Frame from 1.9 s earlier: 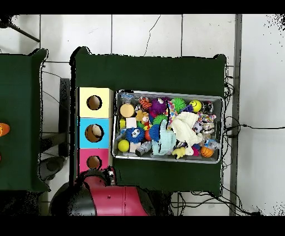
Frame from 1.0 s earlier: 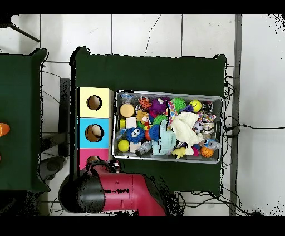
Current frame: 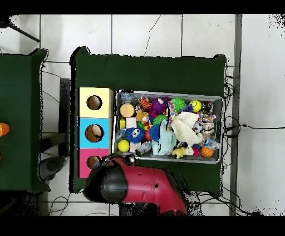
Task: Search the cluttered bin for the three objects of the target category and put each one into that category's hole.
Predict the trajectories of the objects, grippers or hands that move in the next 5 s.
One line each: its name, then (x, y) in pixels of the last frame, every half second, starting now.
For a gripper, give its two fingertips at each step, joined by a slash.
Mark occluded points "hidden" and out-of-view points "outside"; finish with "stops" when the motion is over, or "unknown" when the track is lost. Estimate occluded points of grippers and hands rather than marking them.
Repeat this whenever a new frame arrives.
gripper: (117, 156)/(128, 156) (139, 145)/(149, 145) (142, 143)/(153, 143) (135, 143)/(146, 143) (133, 144)/(143, 144) (134, 148)/(143, 147) (137, 149)/(146, 147) (138, 146)/(147, 145) (141, 142)/(151, 141) (149, 144)/(159, 143) (157, 142)/(167, 141)

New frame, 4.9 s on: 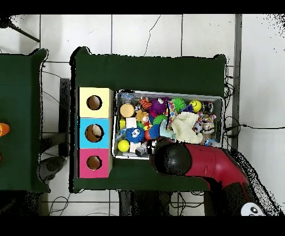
gripper: (156, 142)/(166, 142) (162, 139)/(172, 138) (163, 136)/(173, 136) (161, 138)/(171, 137) (170, 134)/(179, 133) (179, 131)/(188, 131) (186, 132)/(195, 131) (198, 129)/(207, 129) (200, 123)/(210, 123) (200, 124)/(209, 124) (203, 126)/(213, 126)

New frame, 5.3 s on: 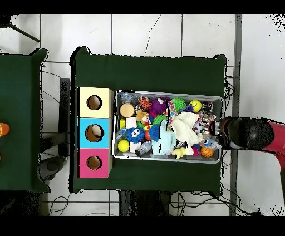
gripper: (211, 126)/(220, 126) (217, 128)/(227, 128) (222, 137)/(231, 137) (222, 144)/(231, 144) (217, 149)/(226, 148) (213, 148)/(222, 147) (204, 149)/(213, 148) (202, 150)/(210, 149) (206, 148)/(214, 147) (209, 146)/(218, 146) (208, 147)/(217, 146)

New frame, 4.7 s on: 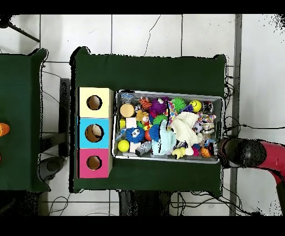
crushed clear plastic bottle with blue label: (212, 143) (212, 143) (212, 142) (212, 139) (211, 136) (211, 136) (211, 137) (211, 137) (211, 137) (211, 136) (210, 133)
gripper: (210, 147)/(218, 146) (207, 147)/(216, 146) (205, 149)/(213, 148) (207, 147)/(215, 146) (208, 143)/(216, 143) (209, 144)/(217, 143) (211, 145)/(219, 144) (216, 142)/(224, 142) (215, 142)/(224, 142) (209, 142)/(217, 142) (209, 139)/(217, 139)

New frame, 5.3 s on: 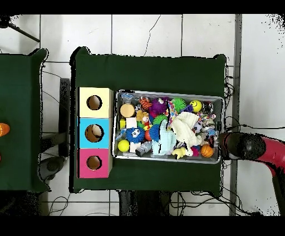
gripper: (209, 139)/(217, 139) (209, 139)/(217, 139) (209, 139)/(217, 139) (209, 139)/(217, 139) (211, 137)/(219, 137) (214, 134)/(223, 134) (214, 135)/(223, 134) (208, 135)/(216, 134) stops

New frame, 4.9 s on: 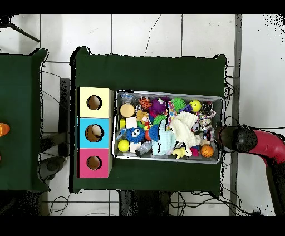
crushed clear plastic bottle with blue label: (209, 134) (209, 134) (209, 134) (210, 133) (210, 131) (211, 132) (211, 138) (206, 147) (193, 159) (181, 168) (171, 171)
gripper: (207, 133)/(215, 133) (210, 133)/(214, 133) (211, 133)/(214, 133) (214, 132)/(218, 131) (217, 130)/(220, 130) (220, 132)/(222, 132) (218, 138)/(221, 137) (210, 147)/(213, 147) (197, 158)/(199, 158) (185, 166)/(187, 165) (177, 165)/(180, 165)

